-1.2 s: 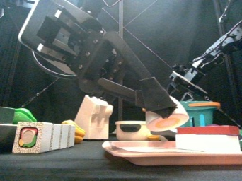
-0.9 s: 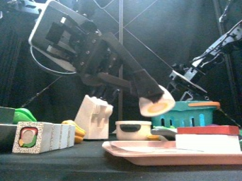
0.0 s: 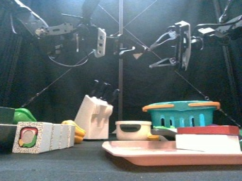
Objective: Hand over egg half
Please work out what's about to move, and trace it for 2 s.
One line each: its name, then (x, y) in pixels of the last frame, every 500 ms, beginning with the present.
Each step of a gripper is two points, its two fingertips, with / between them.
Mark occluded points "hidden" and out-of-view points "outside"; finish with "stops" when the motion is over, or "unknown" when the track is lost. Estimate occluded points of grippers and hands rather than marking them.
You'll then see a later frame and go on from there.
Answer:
toy egg half: (138, 53) (136, 58) (135, 60) stops
left gripper: (143, 52)/(140, 51) (141, 57)/(137, 56) (140, 59)/(136, 59) stops
right gripper: (148, 50)/(149, 67) (139, 50)/(141, 67) (137, 46)/(138, 64) (134, 48)/(133, 67) (132, 49)/(131, 69)

